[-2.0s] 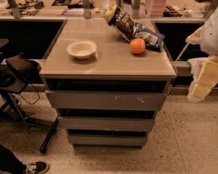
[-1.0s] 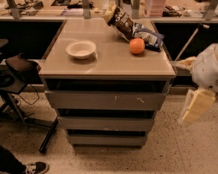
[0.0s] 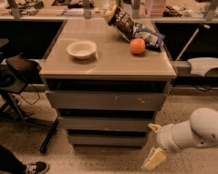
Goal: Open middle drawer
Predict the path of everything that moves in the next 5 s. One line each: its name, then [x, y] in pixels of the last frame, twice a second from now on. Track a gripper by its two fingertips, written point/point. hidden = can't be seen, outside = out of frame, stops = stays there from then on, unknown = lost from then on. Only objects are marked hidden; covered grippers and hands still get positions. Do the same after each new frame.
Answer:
robot gripper: [149, 125]/[144, 169] [140, 126]/[131, 164] [137, 125]/[126, 160] [132, 121]/[117, 149] [127, 116]/[107, 138] [128, 115]/[107, 137] [129, 114]/[107, 135] [128, 113]/[106, 134] [128, 111]/[105, 129] stops

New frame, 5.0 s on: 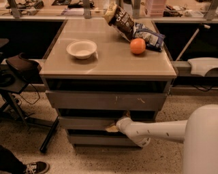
robot gripper: [128, 111]/[106, 129] [127, 111]/[107, 127] [125, 112]/[109, 125] [121, 113]/[109, 125] [119, 115]/[109, 126] [118, 116]/[109, 127] [118, 119]/[110, 129] [129, 130]/[126, 135] [152, 156]/[150, 158] [156, 158]/[150, 162] [161, 155]/[146, 165]

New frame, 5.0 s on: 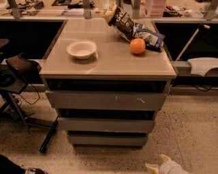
robot gripper: [161, 155]/[146, 165] [163, 144]/[137, 163] [158, 136]/[129, 159] [152, 131]/[125, 156] [151, 126]/[126, 151] [149, 119]/[126, 144] [150, 115]/[128, 141] [145, 112]/[125, 139] [139, 111]/[121, 136] [135, 111]/[119, 135] [133, 111]/[119, 138]

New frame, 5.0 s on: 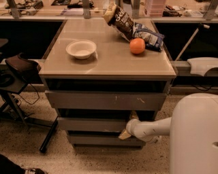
grey drawer: [107, 121] [107, 121] [107, 121] [107, 122] [106, 123] [106, 124] [106, 125] [106, 126] [106, 127] stops
robot gripper: [133, 111]/[119, 138] [132, 112]/[120, 135] [131, 114]/[123, 129] [130, 116]/[123, 130] [129, 119]/[123, 132] [129, 121]/[122, 134] [128, 124]/[122, 136] [128, 126]/[122, 139] [129, 129]/[123, 141] [129, 130]/[123, 143] [128, 132]/[123, 144]

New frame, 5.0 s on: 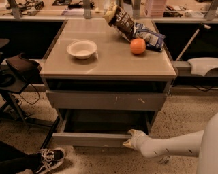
grey drawer: [106, 129] [105, 130] [106, 130] [106, 131] [106, 132] [105, 133] stops
robot gripper: [128, 132]/[123, 144] [128, 134]/[123, 146] [129, 135]/[124, 147] [129, 136]/[123, 148] [129, 138]/[123, 150] [129, 140]/[124, 152] [130, 141]/[124, 155] [130, 142]/[124, 155] [131, 143]/[125, 157] [131, 143]/[125, 157] [131, 141]/[125, 156]

